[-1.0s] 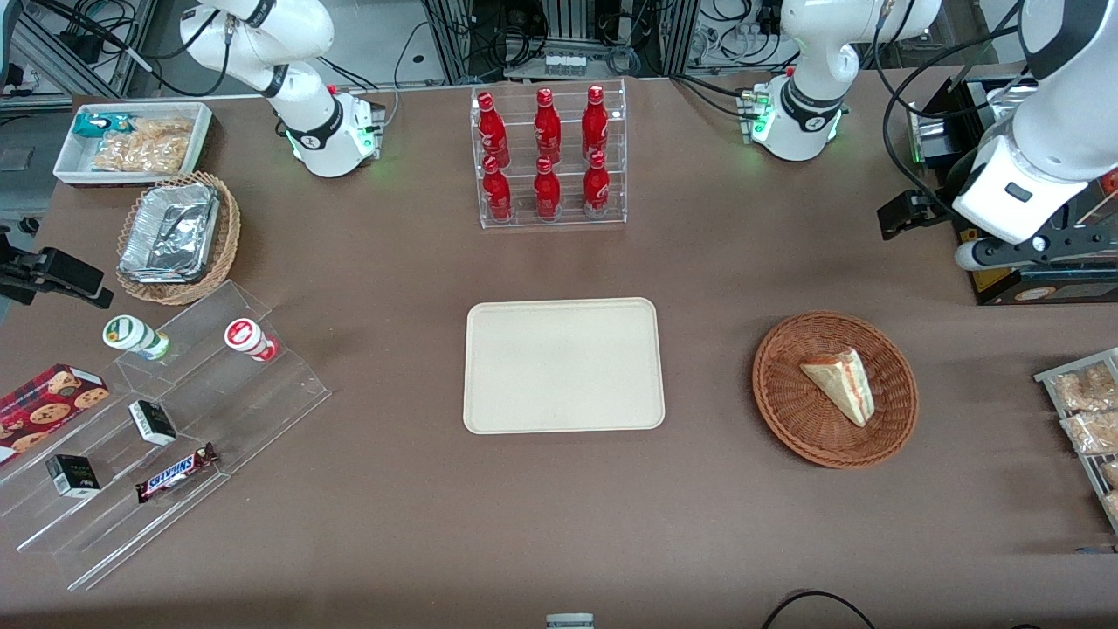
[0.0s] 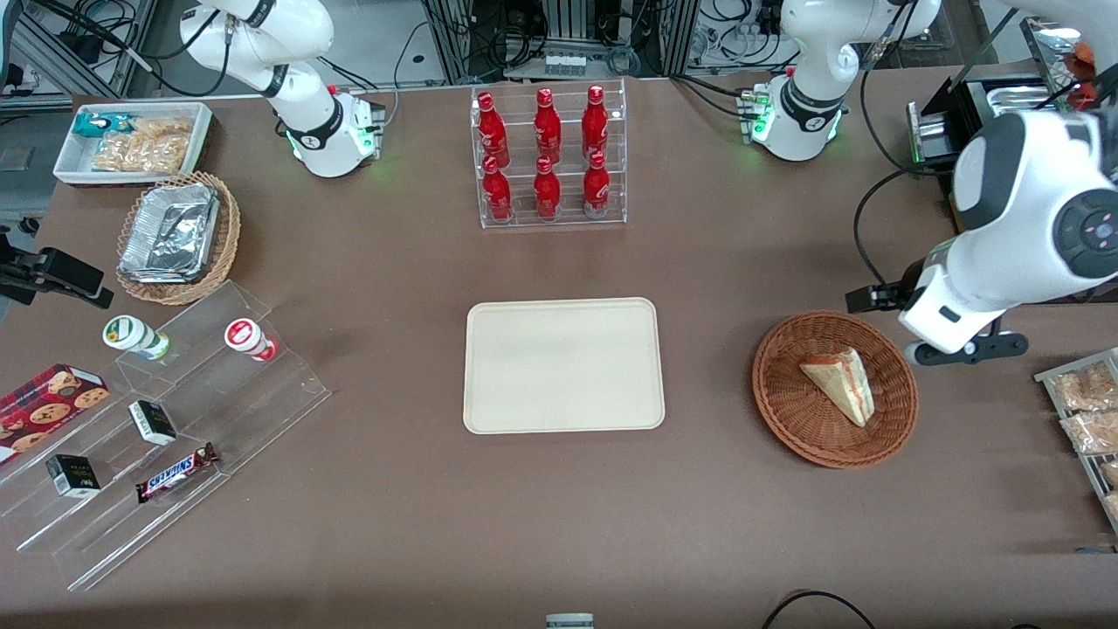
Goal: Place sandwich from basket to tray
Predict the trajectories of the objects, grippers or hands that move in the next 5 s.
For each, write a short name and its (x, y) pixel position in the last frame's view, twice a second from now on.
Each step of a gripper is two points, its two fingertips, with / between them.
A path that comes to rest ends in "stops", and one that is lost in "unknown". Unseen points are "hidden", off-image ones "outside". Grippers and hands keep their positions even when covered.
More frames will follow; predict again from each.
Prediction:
wrapped triangular sandwich: (842, 383) (842, 383) (842, 383) (838, 383) (825, 383) (812, 383) (715, 383) (625, 378) (564, 372) stops
gripper: (856, 307)/(916, 299) (842, 340)/(894, 331) (833, 365)/(874, 344) (832, 387)/(859, 354) (837, 381)/(846, 366) (834, 364)/(841, 361) (715, 365)/(723, 364) (620, 358)/(628, 357) (564, 350)/(572, 348) (551, 354)/(568, 351) (534, 351)/(583, 340)

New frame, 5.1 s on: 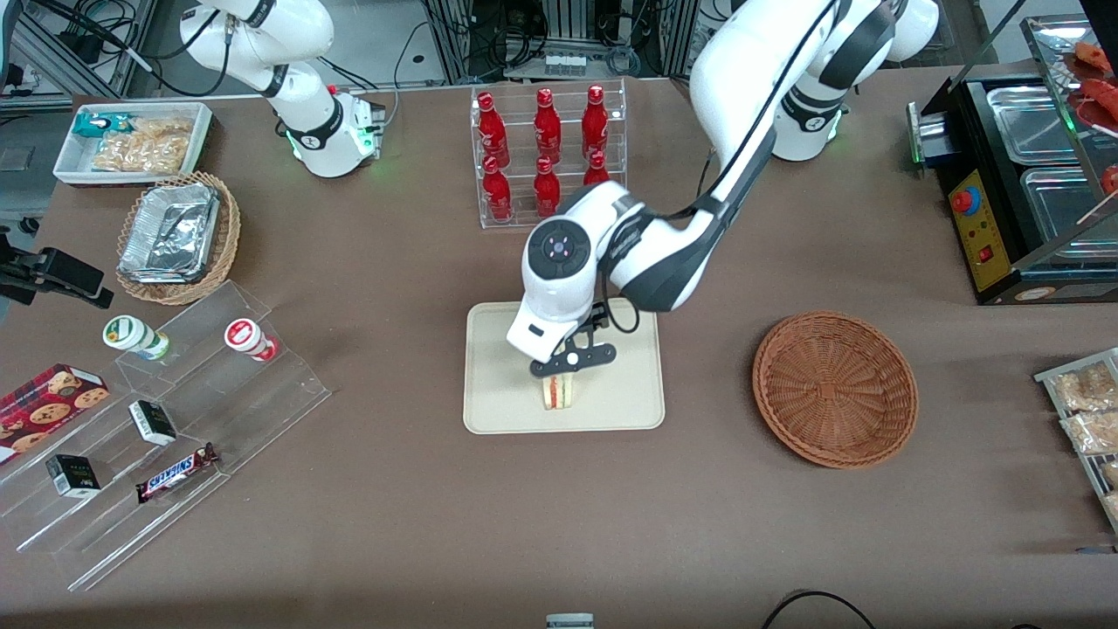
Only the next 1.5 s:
gripper: (537, 345)/(587, 334) (620, 339)/(671, 317) (720, 339)/(775, 317) (821, 295)/(881, 280)

